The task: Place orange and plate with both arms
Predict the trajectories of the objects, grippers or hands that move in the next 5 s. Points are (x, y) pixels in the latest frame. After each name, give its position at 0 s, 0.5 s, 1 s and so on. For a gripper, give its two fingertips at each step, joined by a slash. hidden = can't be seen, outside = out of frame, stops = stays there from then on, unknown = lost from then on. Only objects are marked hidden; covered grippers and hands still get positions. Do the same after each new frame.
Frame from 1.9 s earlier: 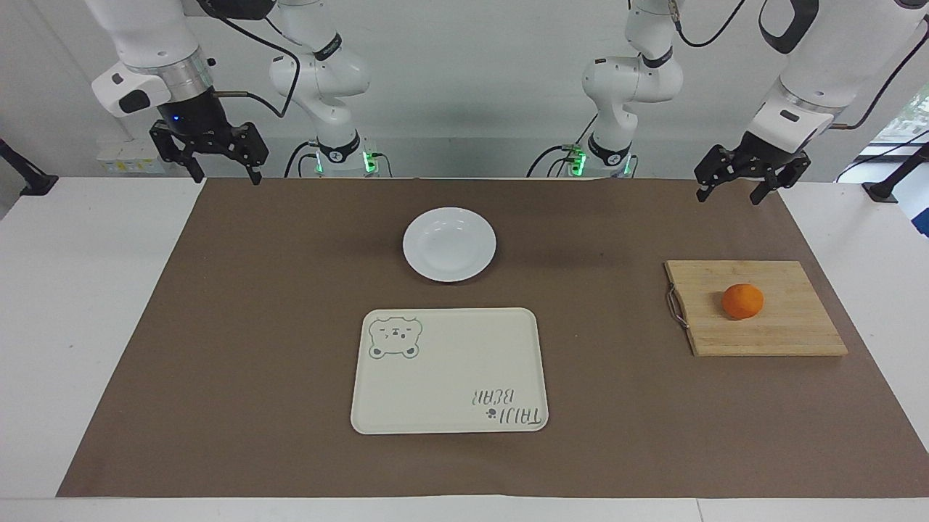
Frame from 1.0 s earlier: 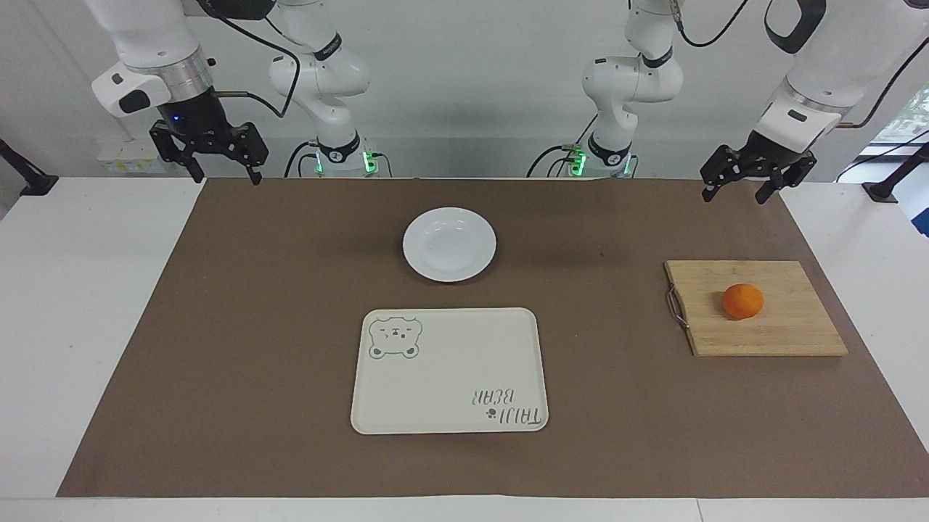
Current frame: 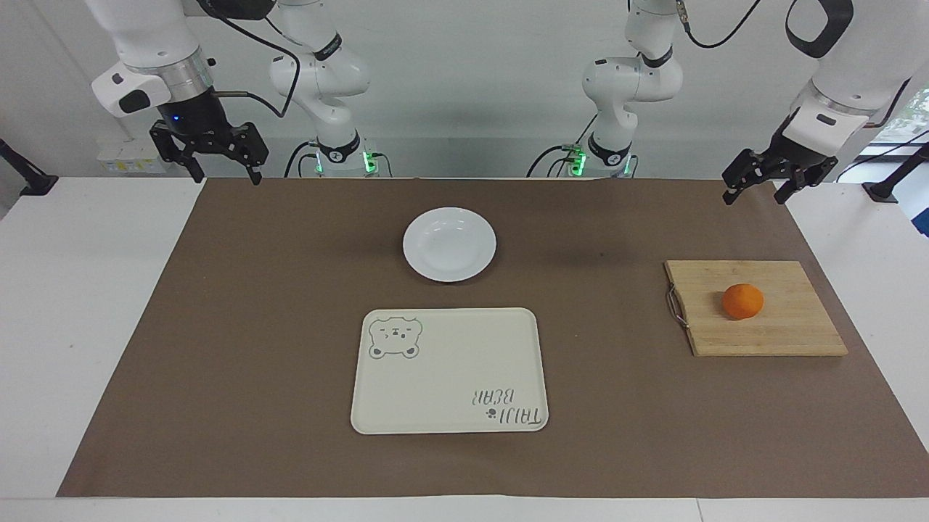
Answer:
orange: (743, 300) (743, 300) (743, 300) (743, 300) (743, 300) (743, 300) (742, 302) (753, 300) (760, 281) (753, 253) (739, 227)
robot's left gripper: (732, 200)/(780, 198) (746, 216)/(794, 216) (760, 245)/(807, 247) (752, 279)/(796, 279) (742, 297)/(784, 301) (729, 300)/(770, 305) (725, 304)/(756, 307) (734, 302)/(766, 304) (739, 281)/(773, 283) (730, 252)/(767, 253) (711, 230)/(751, 232)

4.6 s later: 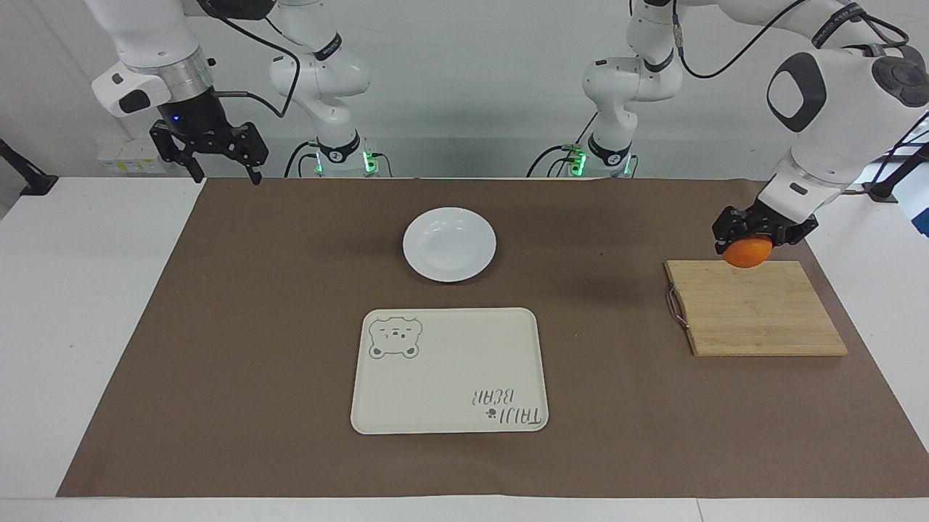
orange: (748, 249) (736, 221) (681, 213) (602, 213) (525, 220) (468, 229) (454, 237) stops
robot's left gripper: (723, 250)/(761, 251) (711, 222)/(750, 225) (671, 211)/(710, 213) (581, 216)/(618, 216) (507, 222)/(541, 221) (450, 235)/(480, 235) (431, 242)/(459, 241) (429, 243)/(466, 242) (466, 243)/(506, 241) (547, 241)/(592, 242) (638, 239)/(687, 243)

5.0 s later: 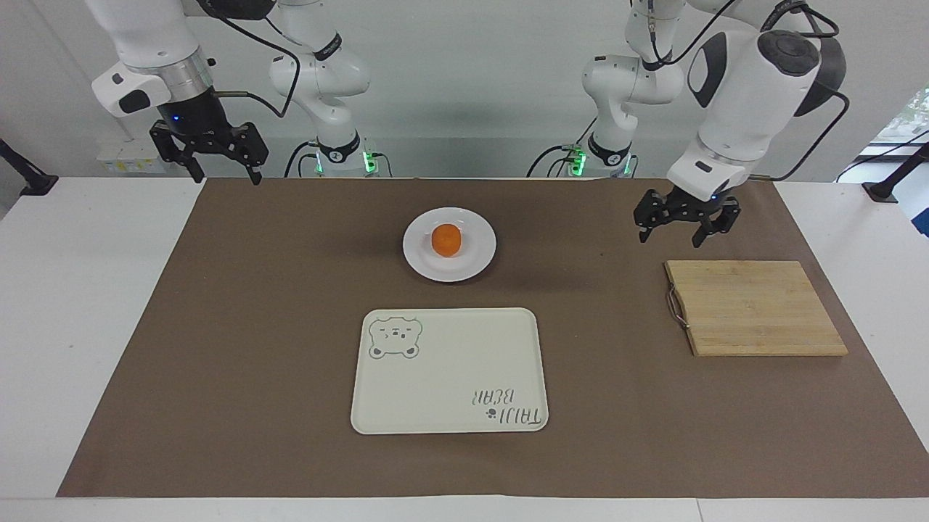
robot's left gripper: (646, 239)/(695, 243) (716, 217)/(766, 221) (726, 193)/(778, 197) stops
robot's right gripper: (202, 178)/(255, 180) (202, 178)/(255, 180) (211, 180)/(265, 179) (285, 213)/(327, 200) (342, 255)/(372, 236) (379, 269)/(400, 248) (390, 265)/(407, 244) (402, 257)/(418, 237) (403, 253)/(420, 234) (410, 253)/(428, 234) (421, 247)/(424, 244)

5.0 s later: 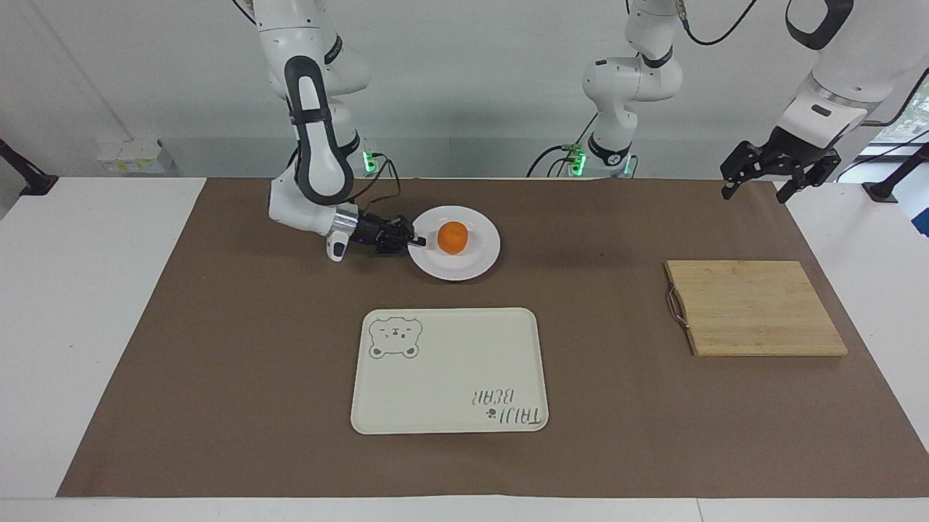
orange: (453, 238) (457, 236) (448, 247) (453, 285) (464, 327) (464, 341) (463, 348) (462, 349) stops
white plate: (454, 242) (457, 241) (450, 255) (454, 291) (460, 332) (460, 346) (460, 355) stops
robot's right gripper: (421, 248)/(425, 243) (423, 246)/(424, 245) (415, 258)/(416, 257) (416, 290)/(417, 289) (418, 326)/(419, 326) (419, 350)/(420, 349) (419, 351)/(420, 351) (418, 353)/(420, 351) (395, 358)/(417, 345) (344, 347)/(383, 331) (283, 309)/(331, 303)

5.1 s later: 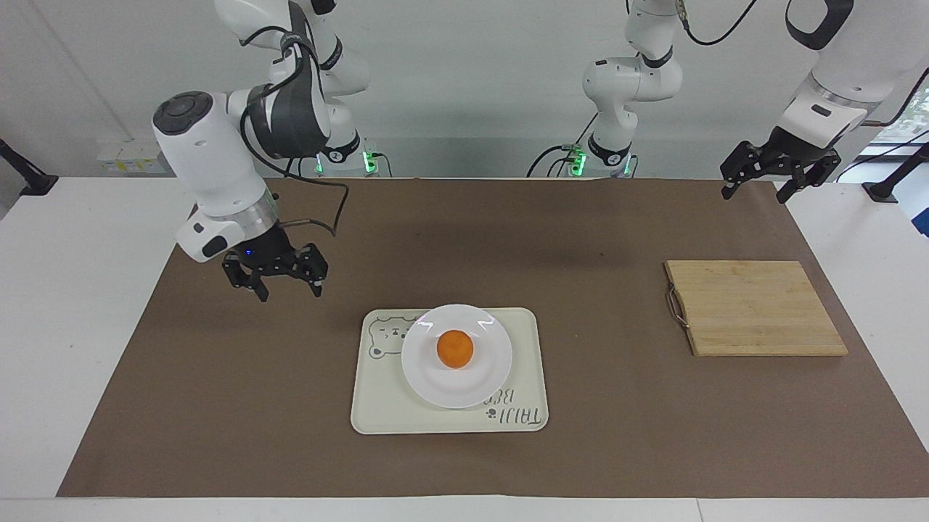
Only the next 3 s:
robot's right gripper: (268, 297)/(317, 293) (224, 236)/(278, 235) (209, 188)/(264, 187) stops

